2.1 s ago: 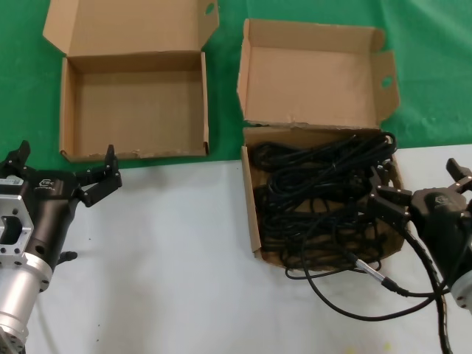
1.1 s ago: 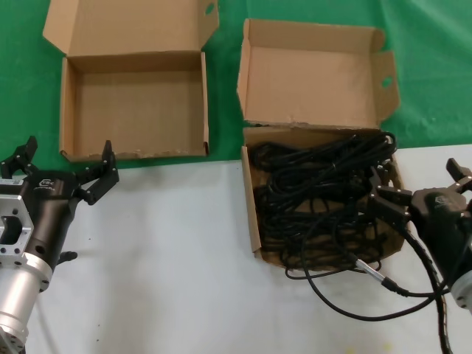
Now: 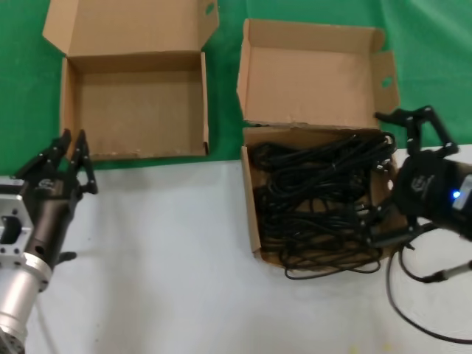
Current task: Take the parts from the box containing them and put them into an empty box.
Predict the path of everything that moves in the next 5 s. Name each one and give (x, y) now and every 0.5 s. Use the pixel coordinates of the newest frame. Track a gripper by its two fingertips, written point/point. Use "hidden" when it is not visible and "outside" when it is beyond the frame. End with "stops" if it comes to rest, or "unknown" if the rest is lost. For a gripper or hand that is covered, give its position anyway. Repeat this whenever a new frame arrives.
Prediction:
bundled black power cord: (330, 167) (330, 167) (330, 167) (330, 167) (329, 167) (327, 159) (293, 118) (239, 77) (187, 57) (148, 48) (159, 84)
bundled black power cord: (313, 192) (313, 192) (313, 192) (313, 192) (313, 191) (311, 184) (304, 165) stops
robot's right gripper: (339, 208)/(377, 122) (364, 223)/(346, 142) (361, 208)/(331, 139) (351, 202)/(324, 147) (339, 193)/(322, 158) (327, 178)/(321, 166) (291, 127)/(287, 115) (247, 86)/(244, 76) (180, 69)/(177, 60) (144, 52)/(140, 40) (157, 24)/outside

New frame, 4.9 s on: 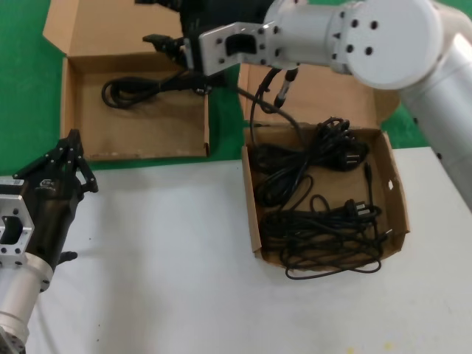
bundled black power cord: (303, 163) (303, 163) (303, 163) (303, 163) (304, 165) (307, 171) (310, 177) (314, 183) stops
robot's left gripper: (72, 131)/(77, 131) (72, 131)/(77, 131) (69, 132)/(79, 132) (59, 134)/(84, 135) (41, 139)/(96, 141) (27, 145)/(103, 147) (22, 148)/(104, 150) stops
robot's right gripper: (147, 34)/(143, 13) (217, 0)/outside (231, 26)/outside (245, 57)/outside (269, 83)/(333, 20) (303, 112)/(375, 70) (343, 147)/(418, 126) (363, 166)/(439, 153) stops

